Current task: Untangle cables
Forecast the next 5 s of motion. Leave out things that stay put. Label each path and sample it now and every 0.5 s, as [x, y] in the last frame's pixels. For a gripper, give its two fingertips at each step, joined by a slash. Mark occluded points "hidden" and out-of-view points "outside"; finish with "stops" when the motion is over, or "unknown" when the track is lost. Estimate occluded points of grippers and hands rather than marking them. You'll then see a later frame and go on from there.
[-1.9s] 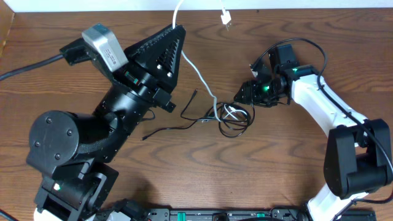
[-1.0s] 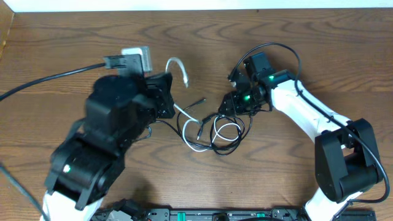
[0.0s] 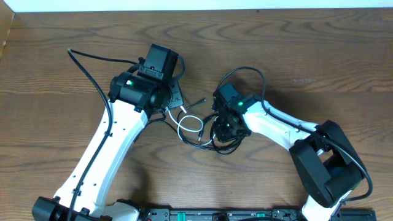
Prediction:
white cable: [195, 130] [200, 129] [202, 125] [205, 121] [208, 118] [208, 116] [208, 113] [205, 105] [203, 97] stops
long loose black cable: [192, 131] [196, 133] [201, 132] [205, 132] [210, 132] [210, 132] [209, 130] [205, 122] [202, 114] [198, 111] [195, 115]
coiled black cable: [223, 133] [228, 134] [229, 134] [230, 134] [230, 134] [231, 135] [231, 132] [225, 118] [220, 105] [218, 100] [219, 105]
robot's left gripper: [166, 96]/[167, 96] [166, 94]/[169, 93] [168, 93]/[177, 89] [202, 107]/[212, 105] [222, 127]/[231, 126] [219, 129]/[227, 127] [223, 129]/[225, 128] [226, 94]/[227, 94] [215, 57]/[216, 56] [204, 43]/[205, 42] [204, 43]/[206, 43]
robot's right gripper: [219, 138]/[225, 136] [225, 133]/[225, 133] [246, 79]/[246, 79] [282, 78]/[289, 80] [293, 79]/[303, 81] [293, 80]/[305, 83] [293, 80]/[305, 83] [291, 78]/[303, 81] [271, 75]/[282, 76] [227, 81]/[236, 81] [219, 87]/[231, 87]

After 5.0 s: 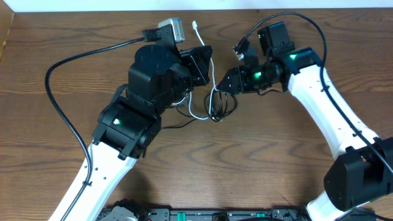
white cable: [200, 95] [200, 96] [200, 93] [190, 83] [181, 71] [201, 81] [223, 88] [230, 88] [230, 88] [230, 91] [227, 98]
long loose black cable: [195, 115] [195, 115] [195, 115] [216, 113] [248, 107] [259, 92] [249, 90] [249, 90] [249, 90] [250, 89] [250, 85]
coiled black cable: [219, 105] [219, 105] [218, 103] [235, 103] [261, 100] [268, 88] [260, 87] [260, 87] [260, 87] [259, 86] [247, 91]
robot's left gripper: [204, 43]/[206, 43] [204, 43]/[206, 43] [205, 35]/[206, 35] [167, 20]/[168, 19] [60, 19]/[60, 18] [84, 39]/[85, 37] [150, 59]/[164, 53] [226, 78]/[245, 82] [243, 84]/[262, 93] [247, 94]/[257, 99] [253, 76]/[254, 76]
robot's right gripper: [219, 87]/[231, 86] [222, 92]/[232, 92] [223, 95]/[234, 94] [235, 107]/[236, 107] [313, 109]/[313, 109] [312, 69]/[312, 69] [299, 44]/[300, 44] [307, 55]/[315, 56] [309, 60]/[318, 62] [309, 60]/[318, 62] [304, 59]/[317, 61]

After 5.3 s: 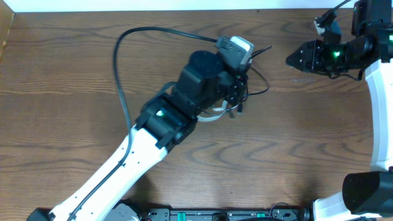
white cable: [222, 101] [216, 92] [214, 86] [208, 79] [166, 68] [172, 62] [173, 61] [156, 76] [139, 91] [127, 101] [128, 104]
long loose black cable: [247, 83] [225, 71] [232, 75] [226, 72] [179, 60] [184, 62] [186, 63] [176, 63] [165, 64] [158, 63] [158, 68]
coiled black cable: [232, 99] [210, 93] [219, 92] [217, 91] [184, 83] [193, 89] [198, 96] [188, 109] [178, 123] [165, 131] [161, 132]
robot's left gripper: [244, 59]/[245, 59] [218, 35]/[219, 35] [218, 29]/[219, 29] [207, 23]/[208, 23] [147, 8]/[148, 8] [155, 8]/[156, 8] outside outside outside outside outside
robot's right gripper: [287, 61]/[298, 63] [256, 74]/[264, 75] [228, 70]/[238, 70] [241, 91]/[253, 97] [274, 94]/[289, 102] [231, 91]/[246, 90] [208, 91]/[225, 92] [217, 95]/[235, 100] [228, 93]/[245, 100] [196, 102]/[214, 100] [173, 126]/[186, 124]

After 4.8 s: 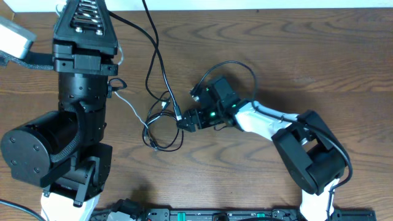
white cable: [126, 100] [131, 110] [143, 115] [155, 119] [165, 123] [169, 118] [176, 111] [187, 101] [188, 105] stops
long loose black cable: [156, 63] [162, 77] [162, 89] [162, 102] [162, 112] [176, 97] [207, 78] [302, 44] [347, 43] [365, 31] [362, 40]
coiled black cable: [163, 130] [160, 134] [160, 133] [161, 133] [161, 133] [169, 131] [175, 128] [180, 126] stops
robot's left gripper: outside [122, 2]/[123, 1] [145, 36]/[146, 36] [152, 52]/[153, 52] [150, 58]/[151, 58] [150, 59]/[151, 59] [149, 63]/[157, 61] [156, 66]/[163, 64] [160, 71]/[167, 69] stops
robot's right gripper: [178, 125]/[194, 121] [174, 125]/[183, 125] [196, 103]/[208, 104] [188, 88]/[200, 74] [174, 96]/[183, 83] [167, 93]/[171, 90] [243, 52]/[243, 52] [314, 23]/[314, 23] outside outside [378, 9]/outside

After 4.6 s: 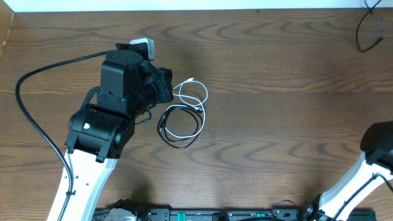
white cable: [188, 106] [188, 106] [188, 106] [188, 106] [187, 106] [196, 80] [197, 64] [184, 84] [177, 91] [172, 89] [172, 87]
long loose black cable: [367, 28] [361, 43] [354, 58] stops
coiled black cable: [180, 126] [180, 126] [180, 126] [180, 126] [179, 126] [192, 115] [210, 96] [192, 115] [184, 129] stops
robot's left gripper: [160, 69]/[167, 67] [162, 70]/[169, 68] [179, 86]/[190, 84] [185, 101]/[204, 92] [195, 102]/[196, 101] [199, 50]/[200, 50] outside outside outside outside outside
robot's right gripper: outside [378, 15]/outside [363, 26]/[386, 48] [337, 25]/[362, 44] [312, 37]/[340, 52] [282, 43]/[307, 51] [257, 52]/[277, 53] [225, 67]/[244, 62] [212, 87]/[229, 83] [184, 120]/[200, 115] [174, 132]/[191, 126]

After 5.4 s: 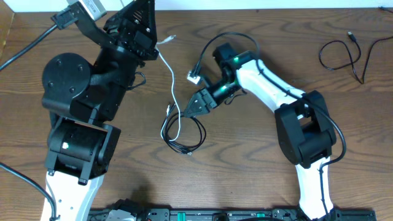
white cable: [171, 85] [184, 80] [198, 75] [213, 72] [244, 66] [247, 64] [250, 61] [262, 61] [302, 73] [342, 85] hidden
coiled black cable: [184, 132] [204, 120] [224, 108] [240, 100] [237, 107] [240, 102] [243, 98] [242, 88] [224, 91] [205, 93] [201, 95]
robot's left gripper: outside outside [147, 38]/[148, 37] [159, 66]/[175, 56] [167, 78]/[194, 69] [193, 86]/[220, 81] [220, 86]/[244, 91] [232, 100]/[232, 100] [192, 92]/[193, 92] [181, 90]/[182, 90] [180, 95]/[181, 95]
robot's right gripper: [184, 114]/[191, 110] [168, 126]/[166, 124] [196, 103]/[196, 103] [235, 82]/[235, 82] [243, 58]/[243, 58] [251, 42]/[251, 42] [252, 44]/[252, 44] [257, 45]/[257, 45] [352, 43]/[352, 43] [377, 47]/[377, 47] [373, 34]/[373, 34]

